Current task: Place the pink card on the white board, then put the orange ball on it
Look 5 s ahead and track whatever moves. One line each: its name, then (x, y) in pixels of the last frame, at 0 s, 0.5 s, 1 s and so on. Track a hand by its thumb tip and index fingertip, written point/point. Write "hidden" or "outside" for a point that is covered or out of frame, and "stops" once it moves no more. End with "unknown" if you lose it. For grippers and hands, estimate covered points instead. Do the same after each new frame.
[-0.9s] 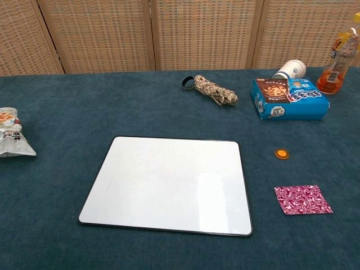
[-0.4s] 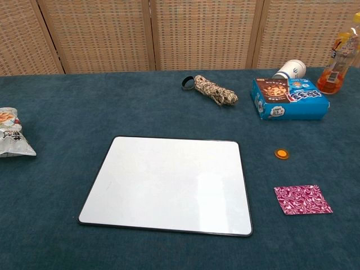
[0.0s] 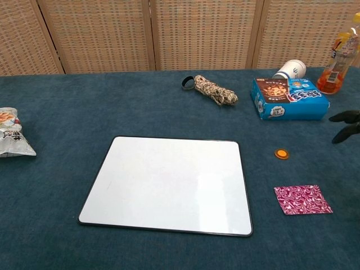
pink patterned card: (303, 200) (303, 200) (303, 200) (303, 200) (301, 198) (296, 198) (277, 182) (234, 165) (191, 183) stops
silver robot hand: (359, 183)/(334, 141) (335, 208)/(290, 165) (326, 209)/(288, 171) (323, 215)/(285, 177) (318, 214)/(284, 182) (313, 211)/(283, 183) (293, 194)/(267, 168) (248, 175)/(226, 151) (210, 185)/(188, 138) (261, 154)/(243, 126) (285, 152)/(270, 135)

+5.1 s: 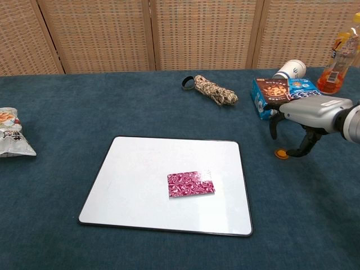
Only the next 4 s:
round orange magnet: (282, 154) (282, 154) (282, 154) (283, 154) (274, 155) (232, 162) (196, 175) (185, 180) (184, 180)
silver robot hand: (288, 153)/(274, 138) (286, 161)/(273, 146) (284, 162)/(273, 148) (284, 162)/(277, 151) (276, 163)/(268, 152) (234, 171)/(225, 158) (199, 185)/(188, 171) (192, 188)/(172, 169) (199, 174)/(169, 146)

